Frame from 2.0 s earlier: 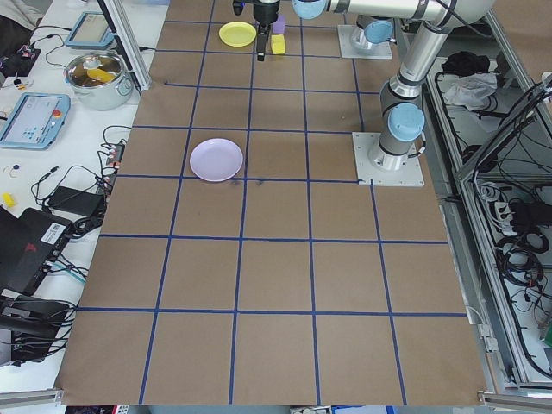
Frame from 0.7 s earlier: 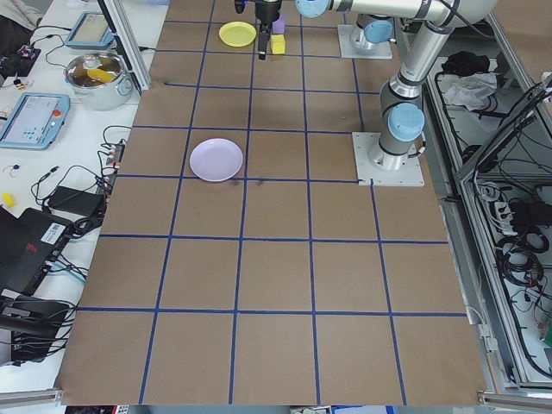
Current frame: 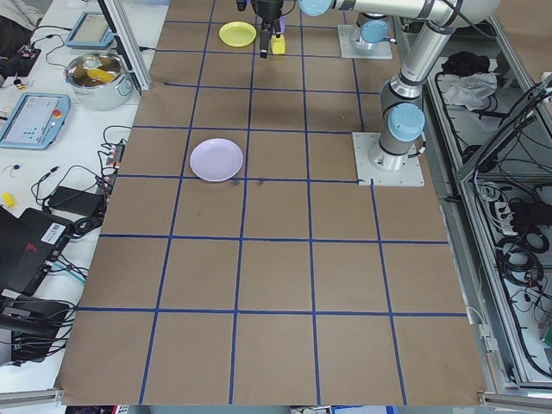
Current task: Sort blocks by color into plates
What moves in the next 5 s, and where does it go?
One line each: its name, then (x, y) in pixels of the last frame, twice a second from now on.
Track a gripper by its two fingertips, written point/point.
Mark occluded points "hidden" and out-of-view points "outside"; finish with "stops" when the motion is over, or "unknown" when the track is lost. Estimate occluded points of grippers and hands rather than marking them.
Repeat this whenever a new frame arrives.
yellow block: (278, 44) (278, 44) (266, 34) (255, 23) (245, 19) (240, 27) (237, 33) stops
purple block: (279, 24) (279, 24) (279, 24) (279, 24) (279, 24) (279, 24) (279, 24) (279, 25) (279, 25) (278, 31) (276, 40)
right gripper: (279, 38)/(277, 29) (279, 48)/(277, 39) (267, 37)/(265, 28) (254, 26)/(254, 18) (245, 19)/(244, 11) (242, 19)/(240, 12) (245, 20)/(242, 13) (259, 24)/(257, 16) (274, 28)/(272, 20) (278, 35)/(276, 26) (275, 44)/(274, 35)

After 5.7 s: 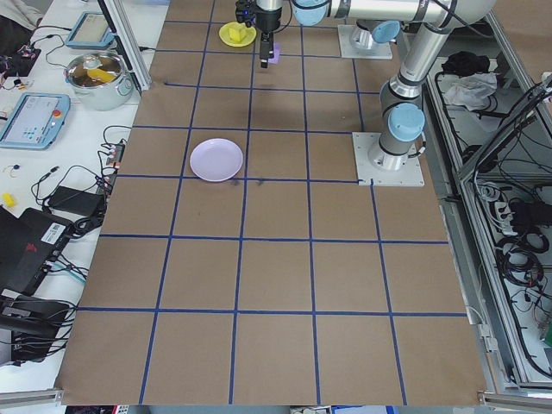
purple block: (273, 53) (273, 75) (273, 96) (273, 94) (273, 93) (273, 93) (273, 94) (272, 94) (271, 92) (270, 90) (267, 88)
left gripper: (264, 68)/(265, 60) (264, 68)/(265, 60) (264, 68)/(265, 60) (263, 69)/(264, 61) (263, 69)/(264, 62) (268, 76)/(267, 68) (272, 82)/(270, 75) (276, 87)/(272, 81) (274, 89)/(271, 82) (272, 91)/(269, 84) (268, 91)/(266, 83)
right gripper: (272, 55)/(271, 47) (273, 73)/(272, 65) (275, 90)/(273, 83) outside outside outside outside outside outside outside outside

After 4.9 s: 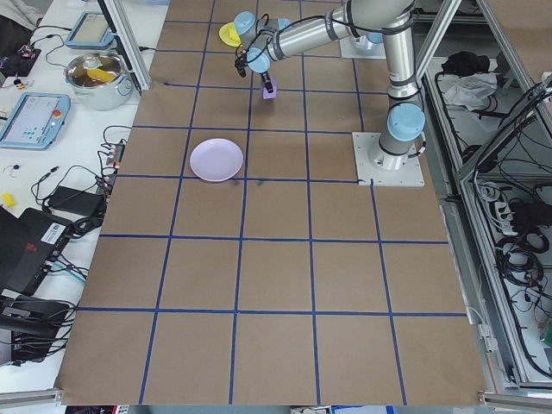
purple block: (269, 89) (258, 80) (242, 99) (229, 127) (221, 155) (222, 159) stops
left gripper: (270, 92)/(268, 85) (259, 85)/(257, 76) (242, 104)/(238, 97) (228, 133)/(223, 127) (219, 159)/(212, 155) (218, 157)/(211, 152) (227, 135)/(222, 129) (244, 99)/(243, 92) (256, 74)/(256, 66) (259, 68)/(259, 60) (260, 65)/(261, 57)

